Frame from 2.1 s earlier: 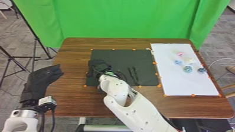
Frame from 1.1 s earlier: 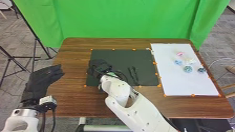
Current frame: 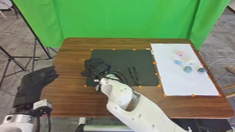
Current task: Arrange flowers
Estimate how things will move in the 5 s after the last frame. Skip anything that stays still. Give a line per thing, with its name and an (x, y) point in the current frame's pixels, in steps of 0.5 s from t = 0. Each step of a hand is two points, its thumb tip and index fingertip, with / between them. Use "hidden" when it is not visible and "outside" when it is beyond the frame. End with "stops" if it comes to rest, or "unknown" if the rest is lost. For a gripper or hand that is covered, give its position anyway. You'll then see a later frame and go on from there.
left robot hand: (50, 78)/(59, 75) (47, 84)/(56, 81) (52, 83)/(60, 81) (53, 83)/(62, 81) (53, 83)/(62, 81) (54, 83)/(63, 81) (54, 83)/(63, 80) (55, 82)/(63, 79) (55, 81)/(64, 78) (57, 78)/(65, 76) (58, 76)/(67, 73)
right robot hand: (82, 74)/(86, 65) (122, 45)/(126, 39) (173, 61)/(180, 56) (182, 67)/(189, 61) (181, 69)/(187, 64) (180, 71)/(185, 66) (182, 73)/(185, 68) (167, 68)/(169, 63) (149, 62)/(149, 57) (130, 63)/(131, 58) (112, 64)/(112, 59)

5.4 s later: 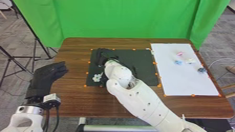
left robot hand: (59, 73)/(68, 70) (60, 73)/(69, 70) (61, 73)/(70, 70) (59, 73)/(69, 71) (51, 80)/(60, 77) (53, 84)/(61, 82) (54, 82)/(62, 80) (54, 83)/(63, 80) (54, 83)/(63, 80) (54, 84)/(63, 81) (52, 88)/(61, 86)
right robot hand: (97, 65)/(98, 60) (96, 66)/(98, 61) (95, 68)/(98, 62) (93, 69)/(96, 62) (91, 66)/(93, 56) (103, 60)/(106, 51) (93, 71)/(97, 63) (92, 70)/(94, 64) (94, 71)/(96, 65) (93, 71)/(95, 65) (99, 64)/(103, 53)

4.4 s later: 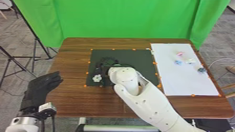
dark blue flower: (202, 70) (202, 70) hidden (202, 70) (202, 70) hidden hidden hidden hidden (191, 69) (191, 69)
left robot hand: (54, 82)/(63, 80) (52, 89)/(61, 86) (50, 87)/(59, 84) (52, 85)/(61, 82) (54, 85)/(62, 82) stops
right robot hand: (95, 72)/(97, 66) (84, 70)/(87, 59) (158, 40)/(165, 32) (195, 56)/(206, 51) (200, 66)/(210, 62) (198, 70)/(206, 65) (195, 71)/(202, 67) (192, 73)/(198, 68) (191, 74)/(195, 69) (193, 72)/(196, 68) (190, 71)/(195, 68)

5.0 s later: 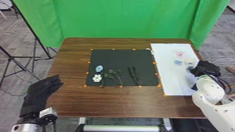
right robot hand: (190, 71)/(195, 68) (184, 72)/(190, 66) (183, 71)/(188, 67) (176, 66)/(179, 62) (151, 62)/(153, 57) (116, 63)/(118, 58) (108, 72)/(110, 66) (104, 75)/(106, 68) (103, 74)/(106, 67) (101, 73)/(105, 65) (104, 65)/(108, 56)

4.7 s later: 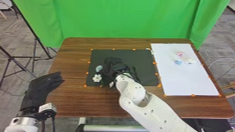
light blue flower: (178, 63) (178, 63) (178, 63) (178, 63) (178, 63) hidden hidden hidden hidden hidden (119, 58)
right robot hand: (100, 72)/(105, 63) (107, 61)/(111, 51) (134, 53)/(139, 45) (174, 52)/(180, 46) (179, 57)/(186, 51) (175, 62)/(181, 57) (173, 65)/(178, 61) (175, 66)/(178, 62) (168, 62)/(171, 58) (150, 59)/(152, 55) (127, 60)/(128, 55)

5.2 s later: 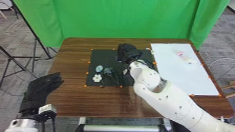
light blue flower: (119, 58) hidden hidden (117, 69) stops
cream flower: (190, 61) (190, 61) (190, 61) (190, 61) (190, 61) (190, 61) hidden hidden hidden (140, 55) (128, 61)
right robot hand: (117, 60)/(119, 55) (114, 67)/(116, 62) (114, 68)/(116, 62) (115, 65)/(117, 58) (135, 55)/(138, 48) (178, 59)/(184, 53) (185, 64)/(189, 59) (188, 63)/(191, 59) (172, 57)/(175, 53) (138, 54)/(139, 50) (126, 62)/(127, 57)

